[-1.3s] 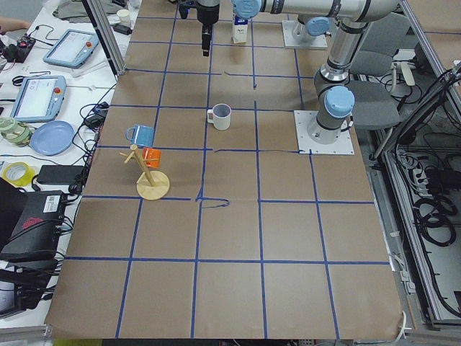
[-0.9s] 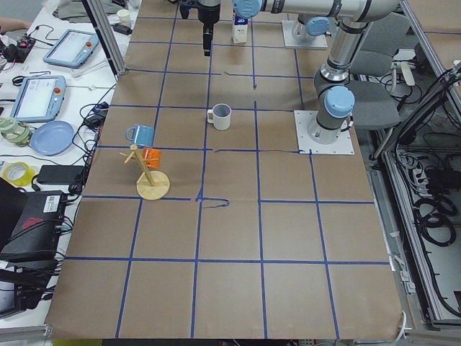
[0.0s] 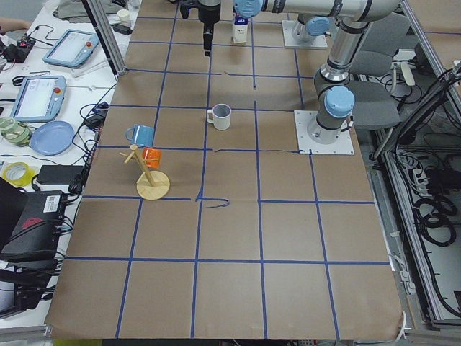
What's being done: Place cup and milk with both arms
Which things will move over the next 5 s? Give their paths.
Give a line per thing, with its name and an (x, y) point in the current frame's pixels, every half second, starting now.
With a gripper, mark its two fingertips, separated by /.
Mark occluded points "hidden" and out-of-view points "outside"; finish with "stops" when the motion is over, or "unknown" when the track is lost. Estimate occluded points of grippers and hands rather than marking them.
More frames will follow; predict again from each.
white mug: (220, 117) (220, 117) (220, 117) (220, 117) (220, 117) (220, 117) (220, 117) (219, 116) (216, 111) (207, 89) (198, 67)
left gripper: (207, 56)/(207, 52) (207, 56)/(207, 52) (208, 65)/(208, 60) (209, 81)/(209, 76) (213, 100)/(213, 93) (218, 118)/(217, 110) (220, 128)/(220, 118) (219, 124)/(219, 117) (216, 116)/(216, 111) (208, 93)/(208, 89) (200, 71)/(200, 66)

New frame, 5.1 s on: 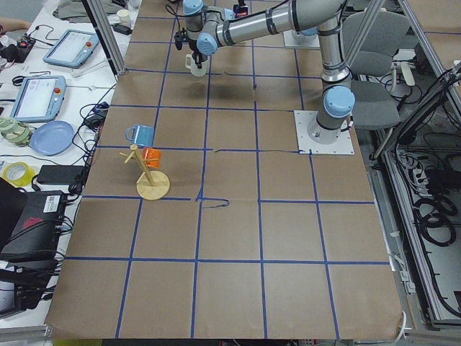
blue and white milk carton: (240, 24) (237, 21) (235, 18) (232, 15) (227, 16) (217, 24) (204, 37) (200, 44) stops
left gripper: (199, 68)/(199, 63) (199, 70)/(199, 64) (199, 71)/(199, 65) (198, 72)/(198, 66) (194, 74)/(194, 68) (196, 69)/(196, 63) (201, 61)/(201, 56) (201, 57)/(201, 52) (200, 56)/(200, 51) (204, 57)/(204, 52) (209, 58)/(209, 53)
right gripper: (241, 12)/(241, 7) (238, 9)/(238, 5) (235, 6)/(235, 2) (233, 3)/(233, 0) outside outside (200, 28)/(200, 24) (200, 29)/(200, 25) (200, 30)/(200, 26) outside outside

